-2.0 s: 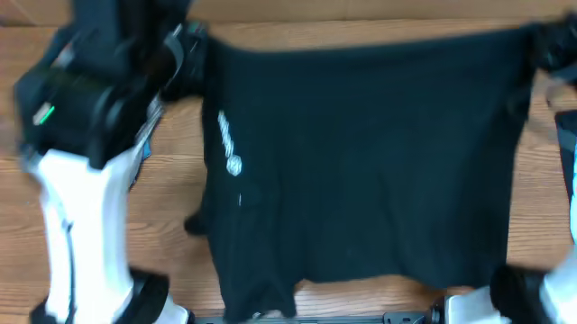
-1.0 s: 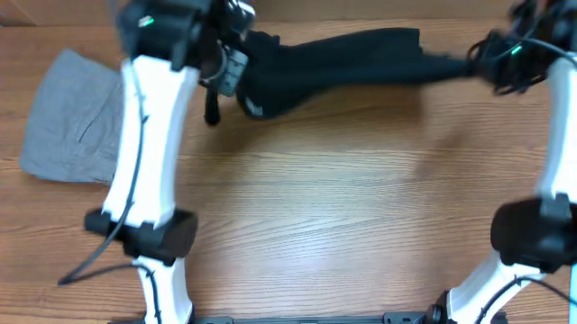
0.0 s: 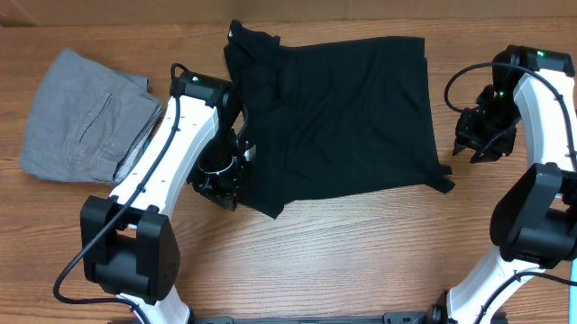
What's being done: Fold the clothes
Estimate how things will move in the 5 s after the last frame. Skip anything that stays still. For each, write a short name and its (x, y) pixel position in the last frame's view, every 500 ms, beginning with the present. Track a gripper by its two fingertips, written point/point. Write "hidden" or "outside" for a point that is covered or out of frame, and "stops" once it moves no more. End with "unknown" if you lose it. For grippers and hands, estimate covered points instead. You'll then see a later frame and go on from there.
black T-shirt: (331, 120) (331, 120) (331, 120) (329, 119) (323, 119) stops
robot's left gripper: (227, 206)/(233, 207) (246, 103)/(260, 107) (274, 78)/(292, 84) (282, 102)/(282, 102) (217, 94)/(217, 94) (179, 124)/(196, 126) (213, 131)/(226, 132) (221, 141)/(237, 144) (244, 186)/(258, 188) (244, 206)/(260, 205) (243, 203)/(260, 200)
robot's right gripper: (452, 155)/(470, 161) (433, 132)/(449, 141) (425, 131)/(440, 140) (403, 127)/(419, 134) (407, 119)/(422, 126) (406, 147)/(421, 153) (438, 148)/(456, 161) (427, 172)/(438, 182) (440, 174)/(440, 174) (446, 169)/(446, 169) (446, 168)/(447, 168)

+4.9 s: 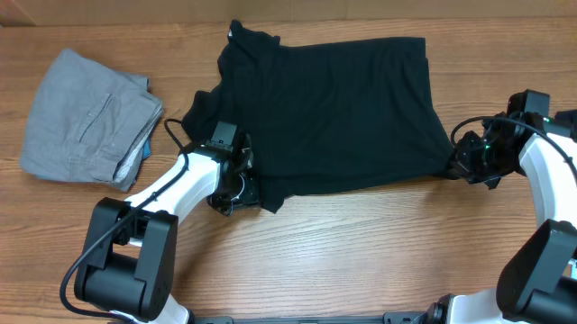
black T-shirt: (319, 118) (318, 120) (316, 126) (311, 143) (312, 148) (312, 150) (312, 150) (312, 150) (312, 150) (310, 150) (305, 151)
robot's left gripper: (243, 204)/(260, 201) (244, 201)/(251, 198) (245, 239)/(245, 239) (237, 264)/(237, 264) (230, 268)/(231, 268) (230, 258)/(234, 257) (206, 138)/(239, 135) (189, 132)/(213, 128) (174, 145)/(189, 139) (186, 147)/(186, 147) (146, 155)/(155, 149)
robot's right gripper: (446, 168)/(447, 168) (446, 168)/(447, 168) (448, 172)/(448, 172) (451, 180)/(452, 181) (458, 189)/(470, 197) (425, 165)/(435, 172) (410, 160)/(418, 165) (395, 158)/(403, 162) (388, 153)/(390, 154) (386, 171)/(387, 172) (386, 171)/(389, 172)

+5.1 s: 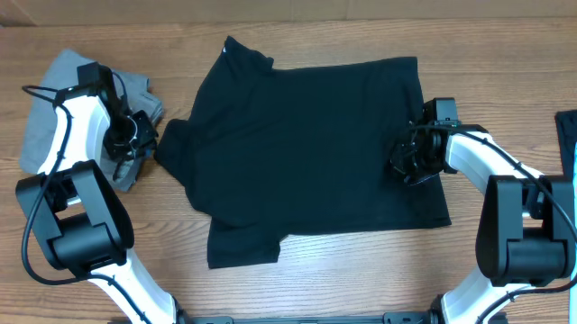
robot's left gripper: (147, 151)/(156, 146) (208, 104)/(209, 104) (218, 109)/(218, 109) (198, 88)/(202, 88) (176, 66)/(186, 65) (164, 56)/(183, 53) (191, 161)/(206, 157) (208, 244)/(227, 236) (212, 274)/(228, 264) (209, 264)/(223, 256) (226, 272)/(226, 272)
robot's right gripper: (386, 171)/(389, 172) (386, 171)/(389, 173) (387, 172)/(391, 174) (387, 172)/(391, 175) (419, 147)/(428, 152) (458, 169)/(470, 180) (459, 166)/(477, 183) stops

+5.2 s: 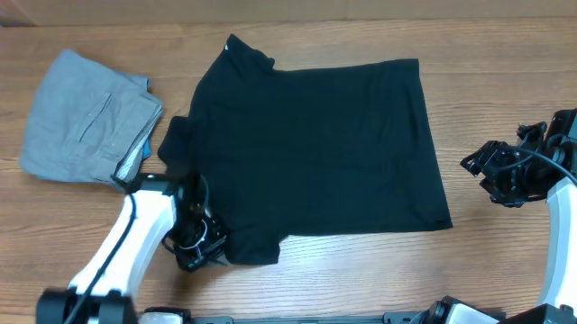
black T-shirt: (304, 151) (302, 148) (302, 148) (302, 148) (302, 148) (303, 145) (303, 134) (303, 128) stops
robot's left gripper: (227, 263)/(227, 263) (205, 231)/(205, 231) (203, 232)/(203, 231) (201, 232)/(202, 232) (200, 235)/(200, 235) (195, 233)/(195, 233) (193, 185)/(193, 185) (198, 154)/(198, 154) (189, 145)/(211, 142) (197, 155)/(224, 152) (212, 160)/(236, 159)
robot's right gripper: (460, 164)/(480, 182) (461, 164)/(481, 182) (442, 200)/(454, 212) (429, 222)/(441, 235) (433, 233)/(434, 233) (450, 205)/(450, 205) (450, 175)/(450, 175) (445, 148)/(445, 148) (433, 138)/(445, 154) (434, 168)/(446, 182) (428, 172)/(442, 186)

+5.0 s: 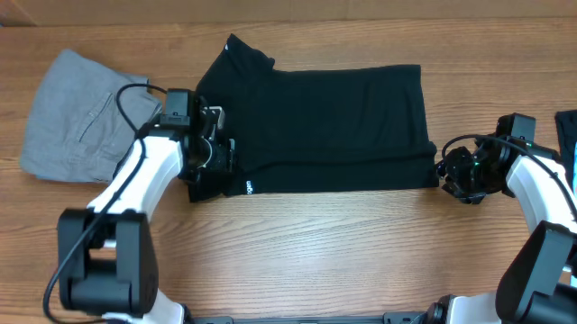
robot's left gripper: (212, 160)/(236, 159) (235, 166)/(236, 165) (236, 133)/(236, 133) (221, 137)/(246, 133) (167, 167)/(190, 158) (186, 164)/(203, 160) (200, 168)/(202, 168) (189, 143)/(189, 142) (178, 150)/(192, 147) (190, 171)/(191, 171) (177, 144)/(184, 142)

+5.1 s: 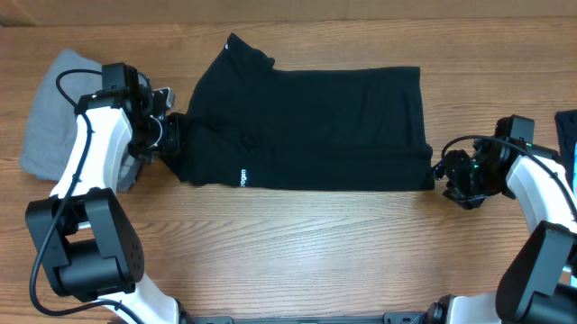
black T-shirt: (299, 126) (299, 126) (299, 127) (297, 128) (288, 132) stops
robot's left gripper: (174, 146)/(186, 144) (167, 163)/(189, 159) (185, 172)/(188, 171) (171, 181)/(172, 181) (155, 184)/(163, 182) (165, 162)/(176, 157) (181, 134)/(193, 131) (188, 134)/(199, 131) stops
robot's right gripper: (425, 175)/(443, 193) (430, 163)/(447, 180) (417, 149)/(436, 161) (421, 157)/(424, 159) (422, 150)/(435, 161) (404, 136)/(422, 145) (398, 138)/(408, 142) (401, 136)/(405, 137) (402, 138)/(402, 138) (440, 129)/(441, 129) (403, 123)/(405, 124)

